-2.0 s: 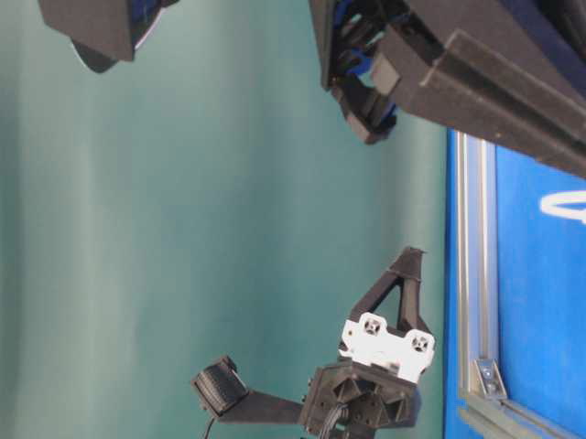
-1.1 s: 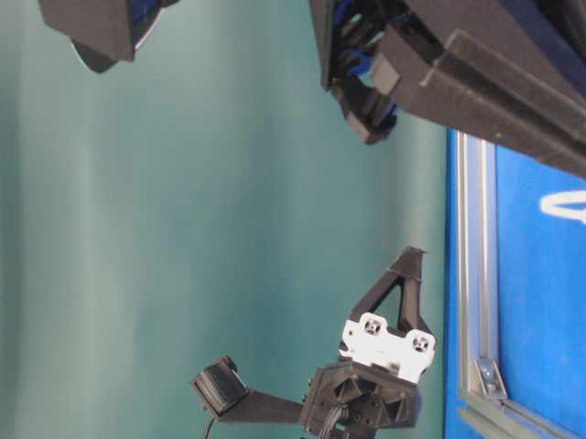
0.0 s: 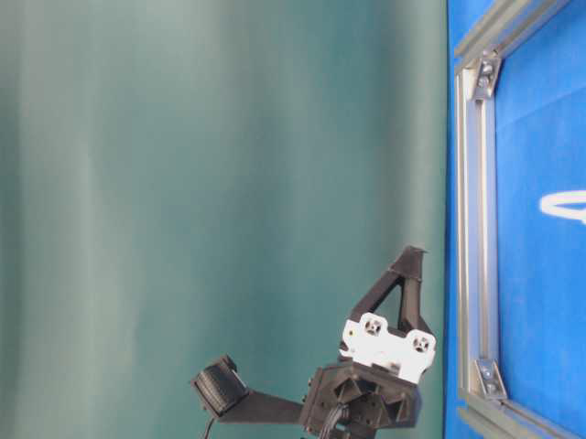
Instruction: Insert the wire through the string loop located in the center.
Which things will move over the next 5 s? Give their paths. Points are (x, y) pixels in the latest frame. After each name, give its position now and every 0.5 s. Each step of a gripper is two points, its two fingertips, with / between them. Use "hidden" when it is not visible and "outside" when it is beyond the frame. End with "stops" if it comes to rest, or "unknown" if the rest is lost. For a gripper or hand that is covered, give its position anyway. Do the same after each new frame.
black USB cable: hidden (577, 62) (552, 115) (552, 117) (552, 118) (552, 118) (552, 118) (561, 125) (574, 161) (575, 201) (575, 210)
left gripper: (418, 249)/(415, 247) (418, 249)/(415, 247) (422, 251)/(418, 248) (422, 251)/(418, 248) (422, 251)/(418, 248) (422, 251)/(418, 248) (422, 251)/(418, 248) (422, 251)/(418, 248) (422, 251)/(419, 248) (424, 252)/(420, 249) (430, 254)/(426, 251)
right gripper: outside outside (537, 39)/(527, 47) (538, 41)/(528, 48) (538, 42)/(529, 49) (538, 42)/(529, 49) (538, 42)/(529, 49) (548, 50)/(539, 58) (565, 99)/(556, 108) (572, 166)/(562, 174) (576, 193)/(564, 199)

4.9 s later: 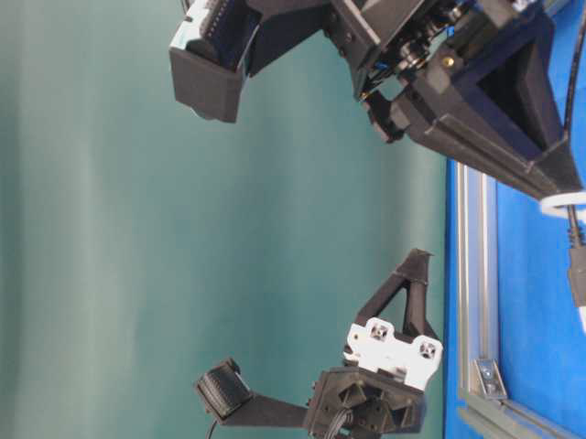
left gripper: (425, 252)/(421, 250) (452, 261)/(446, 258) (479, 269)/(471, 266) (510, 273)/(498, 267) (546, 270)/(529, 261) (582, 267)/(560, 254) (583, 265)/(564, 253) (583, 262)/(567, 253) (583, 260)/(570, 252) (584, 259)/(574, 252) (584, 257)/(577, 252)

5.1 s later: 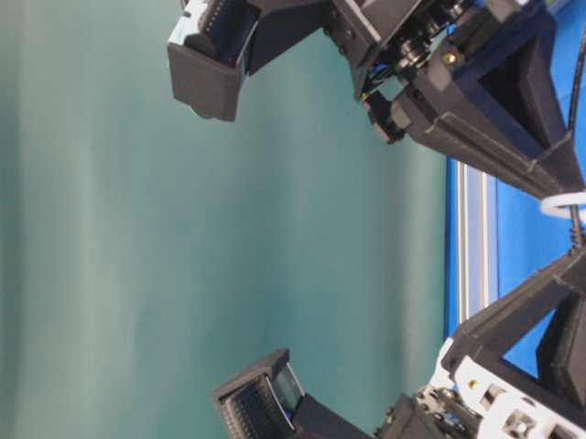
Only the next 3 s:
black USB cable: (576, 210) (577, 215) (579, 219) (579, 271) (578, 377) (578, 394) (579, 402)
right gripper: (579, 193)/(567, 199) (581, 184)/(554, 202) (584, 175)/(541, 204) (584, 169)/(533, 205) stops

